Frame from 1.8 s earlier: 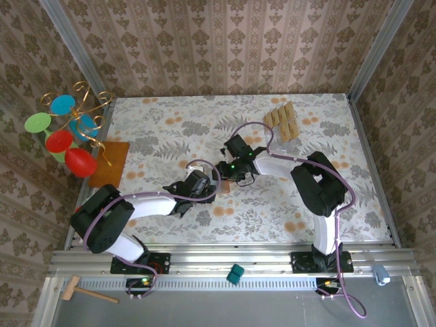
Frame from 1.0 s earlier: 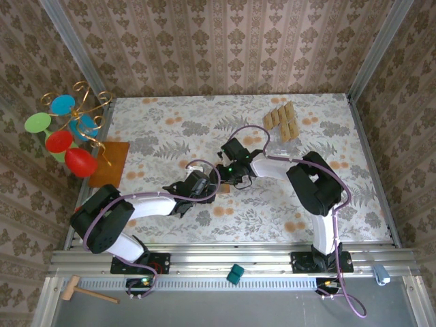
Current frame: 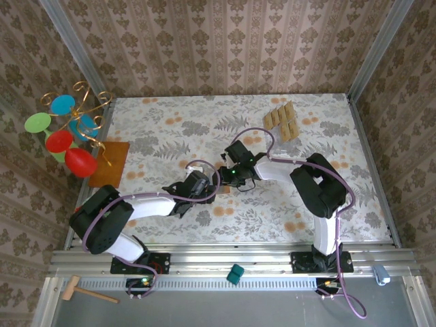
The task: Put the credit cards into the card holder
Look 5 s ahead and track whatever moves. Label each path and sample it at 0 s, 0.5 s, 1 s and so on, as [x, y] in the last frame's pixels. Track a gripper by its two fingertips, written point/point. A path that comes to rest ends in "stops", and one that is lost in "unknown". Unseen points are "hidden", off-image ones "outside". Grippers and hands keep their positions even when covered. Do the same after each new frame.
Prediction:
robot's left gripper: [188, 187]/[209, 189] [188, 187]/[209, 189] [188, 187]/[209, 189] [188, 187]/[209, 189] [188, 187]/[209, 189] [187, 187]/[209, 189] [183, 185]/[206, 187] [167, 182]/[191, 180] [156, 183]/[179, 178] [157, 188]/[181, 184] [163, 185]/[186, 182]
robot's right gripper: [214, 183]/[223, 184] [214, 183]/[223, 184] [213, 182]/[222, 184] [216, 181]/[225, 183] [213, 179]/[222, 182] [212, 179]/[221, 181] [209, 176]/[218, 178] [199, 174]/[209, 176] [186, 182]/[197, 183] [186, 179]/[197, 181] [198, 156]/[209, 159]

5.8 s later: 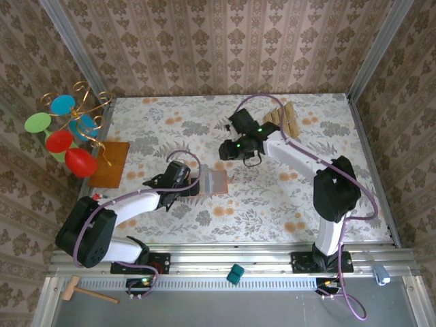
gold credit card: [285, 132] [285, 132] [285, 132] [285, 132] [285, 132] [285, 132] [285, 132] [285, 132] [285, 131] [269, 135] [240, 152]
robot's left gripper: [170, 183]/[193, 183] [169, 184]/[192, 184] [169, 184]/[192, 184] [169, 184]/[192, 184] [169, 183]/[192, 183] [169, 183]/[192, 183] [169, 183]/[192, 183] [169, 183]/[192, 183] [169, 183]/[192, 183] [169, 183]/[193, 183] [162, 178]/[185, 175]
robot's right gripper: [224, 155]/[234, 154] [259, 128]/[269, 129] [282, 124]/[290, 124] [283, 129]/[290, 129] [282, 132]/[288, 132] [281, 131]/[287, 131] [281, 128]/[285, 128] [282, 129]/[285, 129] [283, 128]/[284, 128] [282, 115]/[283, 115] [235, 153]/[235, 153]

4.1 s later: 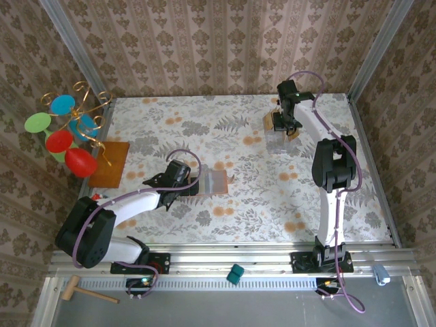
pink card holder with clear sleeves: [207, 183] [207, 183] [207, 183] [207, 183] [206, 183] [207, 182] [214, 182] [222, 181] stops
gold credit card: [285, 131] [265, 136] [232, 159] [213, 178] [211, 182] [213, 182] [221, 179] [229, 176] [230, 175] stops
robot's left gripper: [169, 183]/[192, 183] [169, 183]/[192, 183] [160, 177]/[184, 174] [159, 175]/[183, 173] [159, 175]/[183, 172] [159, 176]/[183, 173] [160, 176]/[184, 174] [173, 172]/[197, 172] [189, 172]/[212, 177] [188, 177]/[211, 183] [185, 182]/[208, 187]
robot's right gripper: [284, 128]/[284, 128] [277, 116]/[277, 116] [228, 159]/[228, 159] [212, 172]/[212, 172] [211, 175]/[212, 175] [215, 176]/[216, 176] [229, 174]/[230, 174] [231, 172]/[231, 172] [230, 168]/[231, 168] [234, 172]/[234, 172] [234, 172]/[235, 172]

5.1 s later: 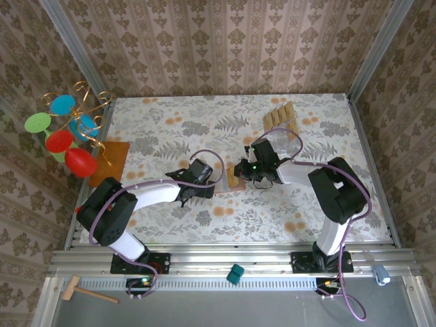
gold credit card: [232, 177] [234, 174] [232, 174] [230, 175] [227, 174] [225, 174] [224, 174] [222, 174] [222, 177] stops
robot's right gripper: [234, 172]/[235, 172] [236, 169]/[237, 170] [234, 169]/[234, 169] [232, 172]/[232, 172] [230, 170]/[230, 170] [228, 170]/[228, 171] [226, 170]/[226, 170] [225, 172]/[225, 172] [225, 174]/[225, 174] stops

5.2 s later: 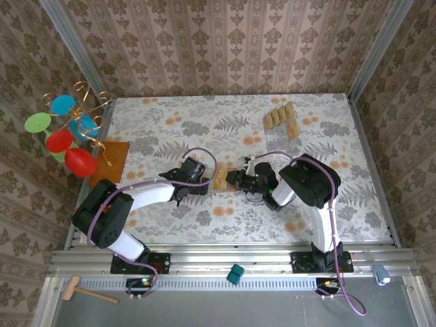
robot's left gripper: [179, 180]/[202, 183] [179, 180]/[202, 183] [179, 180]/[202, 183] [178, 180]/[201, 183] [178, 179]/[201, 183] [178, 180]/[201, 183] [178, 180]/[201, 183] [179, 180]/[202, 183] [178, 178]/[201, 181] [171, 174]/[194, 175] [167, 180]/[190, 181]
robot's right gripper: [223, 176]/[224, 177] [224, 177]/[224, 177] [223, 177]/[223, 177] [221, 176]/[221, 176] [221, 176]/[221, 177] [220, 177]/[220, 177] [213, 172]/[221, 176] [213, 171]/[224, 176] [221, 166]/[234, 172] [228, 162]/[239, 164] [233, 173]/[234, 173]

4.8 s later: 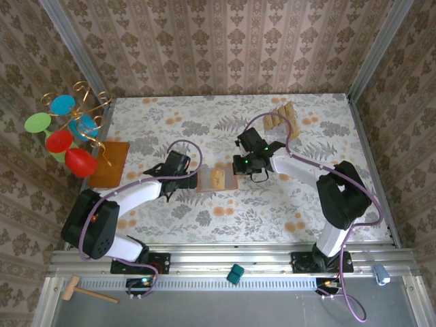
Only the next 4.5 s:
gold credit card: [218, 179] [218, 179] [217, 179] [215, 179] [209, 180] [206, 180] stops
robot's right gripper: [235, 169]/[236, 169] [230, 176]/[231, 176] [227, 176]/[228, 176] [223, 175]/[224, 175] [217, 176]/[218, 176] [213, 177]/[213, 177] [212, 177]/[213, 177] [215, 178]/[219, 178] [215, 179]/[215, 179] [215, 183]/[215, 183]

